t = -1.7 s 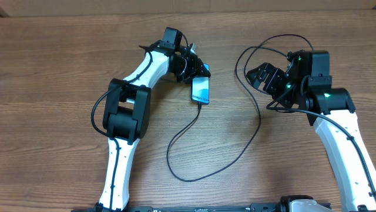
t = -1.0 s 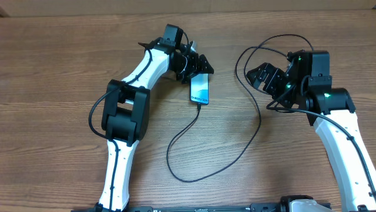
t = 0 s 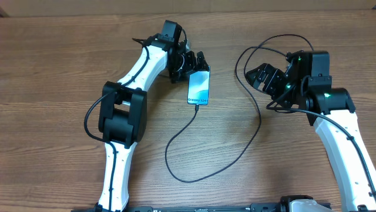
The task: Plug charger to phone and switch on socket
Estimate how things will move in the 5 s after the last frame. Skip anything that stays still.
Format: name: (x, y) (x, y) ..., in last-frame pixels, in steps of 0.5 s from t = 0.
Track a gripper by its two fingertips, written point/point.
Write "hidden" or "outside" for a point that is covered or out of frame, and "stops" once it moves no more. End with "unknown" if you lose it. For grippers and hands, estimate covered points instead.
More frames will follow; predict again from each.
robot's left gripper: (186, 79)/(207, 69) (166, 77)/(187, 69) (130, 61)/(161, 57) (121, 63)/(154, 59) stops
robot's right gripper: (248, 76)/(270, 91) (248, 76)/(269, 91) (248, 76)/(269, 91) (248, 77)/(270, 92) (300, 69)/(321, 90) (330, 64)/(348, 84) (318, 70)/(335, 88) (306, 70)/(323, 86) (309, 69)/(327, 84) (305, 71)/(323, 86) (303, 73)/(322, 87)

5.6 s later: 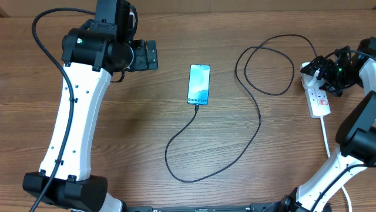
robot's left gripper: (121, 63)/(154, 59) (121, 63)/(154, 59) (121, 63)/(154, 59) (121, 63)/(154, 59) (121, 63)/(154, 59) (121, 63)/(154, 59) (119, 65)/(153, 62) (114, 63)/(148, 61) (100, 60)/(138, 64) (83, 88)/(125, 94) (86, 111)/(124, 114)
robot's right gripper: (301, 72)/(319, 87) (302, 72)/(319, 90) (316, 78)/(333, 98) (332, 67)/(353, 89) (334, 64)/(359, 87) stops

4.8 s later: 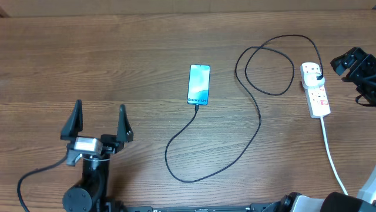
robot's left gripper: (82, 102)/(122, 106) (90, 115)/(125, 116) (95, 127)/(125, 122) stops
robot's right gripper: (334, 64)/(359, 86) (334, 64)/(359, 86) (334, 64)/(359, 86) (334, 64)/(359, 86) (334, 64)/(359, 86) (334, 63)/(360, 86) (304, 43)/(334, 53) (266, 85)/(296, 80) (261, 115)/(289, 111) (265, 119)/(294, 118) (264, 120)/(295, 117)

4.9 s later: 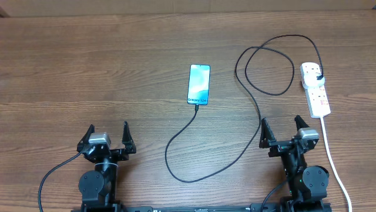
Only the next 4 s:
robot's right gripper: (265, 120)/(296, 117) (259, 123)/(290, 115) stops

